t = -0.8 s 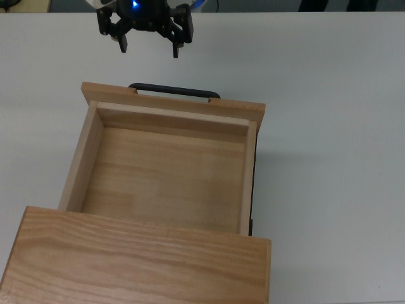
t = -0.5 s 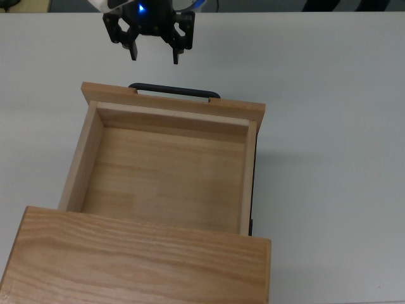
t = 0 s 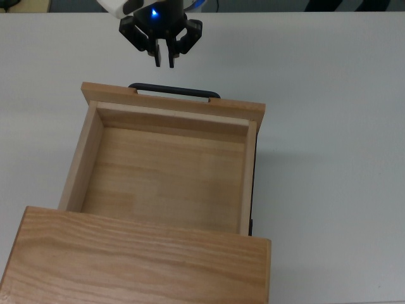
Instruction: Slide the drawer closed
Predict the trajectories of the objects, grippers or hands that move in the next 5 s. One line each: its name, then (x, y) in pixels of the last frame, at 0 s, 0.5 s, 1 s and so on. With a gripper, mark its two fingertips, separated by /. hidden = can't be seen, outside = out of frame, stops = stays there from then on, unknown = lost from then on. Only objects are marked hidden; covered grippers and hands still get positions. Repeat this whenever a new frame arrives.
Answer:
wooden drawer with black handle: (166, 165) (166, 165) (166, 167) (159, 201) (154, 230) (149, 261) (146, 274) (147, 269) (147, 269) (144, 288) (143, 293)
gripper: (160, 64)/(173, 65) (184, 75)/(184, 75) (180, 106)/(180, 106) (164, 140)/(164, 140) (160, 173)/(161, 173) (147, 176)/(147, 176) (141, 194)/(141, 194) (138, 190)/(139, 190) (139, 172)/(140, 172) (140, 192)/(140, 192) (139, 200)/(139, 201)

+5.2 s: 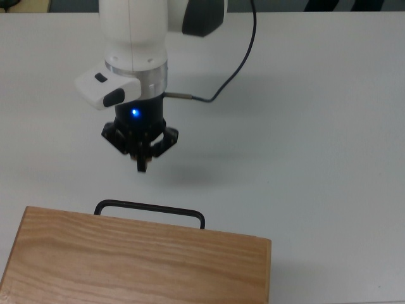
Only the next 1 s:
gripper: (143, 177)/(143, 177) (138, 75)/(141, 75) (119, 62)/(151, 63)

